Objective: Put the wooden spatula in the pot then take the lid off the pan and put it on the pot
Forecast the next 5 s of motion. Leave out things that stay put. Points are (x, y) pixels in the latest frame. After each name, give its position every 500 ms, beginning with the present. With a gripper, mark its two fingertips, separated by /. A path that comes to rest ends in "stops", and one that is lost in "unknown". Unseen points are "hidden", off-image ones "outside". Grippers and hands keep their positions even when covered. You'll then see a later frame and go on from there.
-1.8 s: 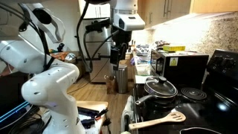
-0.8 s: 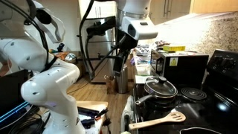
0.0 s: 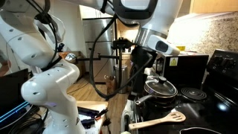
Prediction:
gripper: (130, 99)/(129, 87) (125, 118)/(127, 102) (128, 120)/(128, 103) (132, 123)/(126, 106) (138, 131)/(130, 114) outside/(133, 119) outside/(134, 123) outside/(133, 123) outside/(129, 123) outside/(130, 128) outside/(130, 130)

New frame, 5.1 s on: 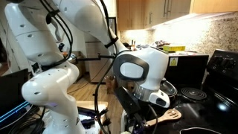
wooden slotted spatula: (159, 119) (168, 114) (178, 108) (182, 113) (187, 119) (188, 125) (181, 131) (170, 133) (179, 131) (174, 133) (171, 133)
gripper: outside/(130, 130) (134, 132)/(132, 125) (135, 119)/(134, 113) (142, 99)/(140, 93) (140, 108)/(139, 101) (131, 114)/(132, 106) (129, 113)/(132, 106) (132, 115)/(136, 109) (142, 111)/(146, 106) (138, 111)/(142, 105) (138, 113)/(142, 108)

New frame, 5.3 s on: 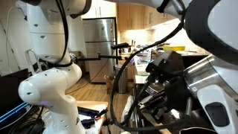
gripper: (139, 114)/(142, 109) (138, 118)/(146, 106) (144, 123)/(153, 103) (139, 126)/(146, 104) (167, 125)/(167, 102) (171, 107)/(162, 91) (157, 91)/(147, 82) (161, 88)/(150, 80) (167, 86)/(155, 80) (172, 84)/(158, 80) (171, 82)/(157, 78)

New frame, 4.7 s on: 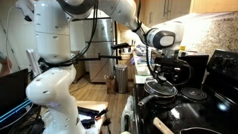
glass lid with black knob: (161, 86) (161, 86) (161, 86) (162, 86) (164, 84) (168, 82) (180, 84) (192, 87) (203, 94) (211, 104) (219, 115)
gripper: (172, 83)/(158, 80) (170, 82)/(157, 79) (166, 83)/(158, 81) (166, 83)/(158, 81) (170, 82)/(162, 79) (172, 79)/(163, 75) (177, 76)/(169, 73) (191, 80)/(180, 77) (225, 88)/(208, 82) outside/(234, 90) outside

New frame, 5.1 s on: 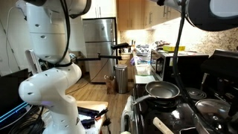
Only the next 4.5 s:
glass lid with black knob: (218, 117) (205, 124) (197, 129) (196, 130) (197, 130) (202, 132) (205, 132) (206, 133) (207, 131) (208, 130)
gripper: outside/(235, 116) outside/(222, 129) outside outside outside outside outside outside/(211, 123) (204, 102)/(179, 88) (190, 87)/(169, 76)

